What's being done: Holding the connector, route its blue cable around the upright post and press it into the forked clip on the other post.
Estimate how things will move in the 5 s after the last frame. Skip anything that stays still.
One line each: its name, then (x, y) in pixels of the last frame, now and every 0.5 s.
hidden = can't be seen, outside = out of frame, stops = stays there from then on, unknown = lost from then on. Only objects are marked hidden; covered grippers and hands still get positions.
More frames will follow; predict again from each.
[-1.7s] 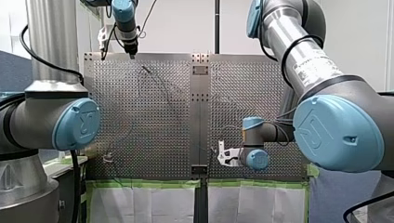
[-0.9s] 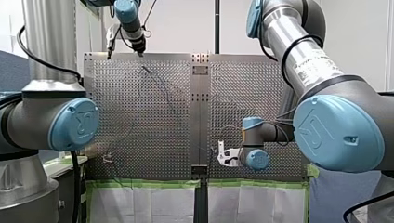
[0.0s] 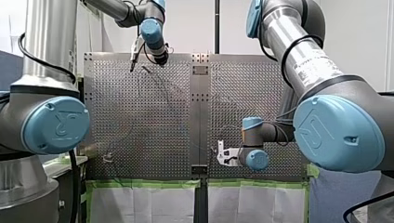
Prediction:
blue cable with connector: (185, 124) (185, 124) (185, 124) (184, 124) (184, 124) (184, 124) (183, 124) (183, 125) (182, 127) (181, 129) (180, 131)
robot's left gripper: (163, 62) (168, 69) (160, 77) (159, 76) (160, 81) (166, 89) (169, 100) (168, 109) (170, 122) (172, 136) (177, 144)

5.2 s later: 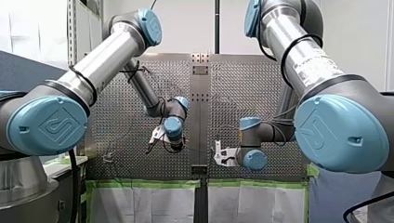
blue cable with connector: (180, 132) (182, 132) (183, 132) (184, 132) (184, 132) (185, 132) (185, 132) (186, 131) (186, 131) stops
robot's left gripper: (179, 147) (186, 158) (194, 157) (196, 159) (197, 155) (198, 155) (199, 154) (198, 154) (201, 152) (200, 149) (200, 147)
robot's right gripper: (230, 153) (231, 153) (232, 153) (232, 153) (234, 156) (236, 156) (235, 156) (237, 156) (238, 154) (241, 151) (244, 149)

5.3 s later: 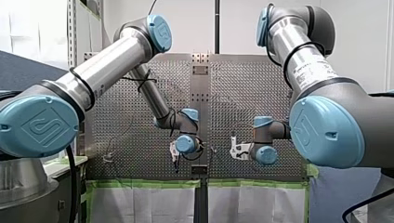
robot's left gripper: (200, 145) (197, 145) (196, 147) (197, 149) (196, 148) (196, 149) (195, 153) (197, 154) (198, 157) (207, 159) (209, 158)
robot's right gripper: (245, 147) (249, 144) (252, 143) (254, 143) (254, 147) stops

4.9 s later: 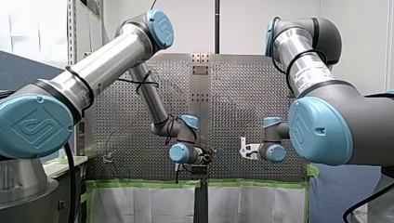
robot's left gripper: (209, 158) (209, 157) (207, 158) (206, 158) (206, 160) (207, 161) (204, 160) (203, 160) (202, 160) (201, 160) (200, 163)
robot's right gripper: (253, 149) (252, 149) (252, 150) (252, 150) (251, 153) (245, 157) (244, 157) (243, 147) (241, 151) (241, 155) (241, 160)

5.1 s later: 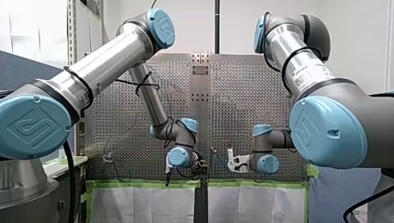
robot's left gripper: (200, 162) (202, 160) (203, 159) (200, 156) (199, 161) (199, 160) (199, 160) (202, 159) (203, 156) stops
robot's right gripper: (241, 161) (238, 160) (236, 160) (236, 160) (236, 160) (237, 160) (239, 159) (242, 157) (245, 155) (249, 154) (250, 153)

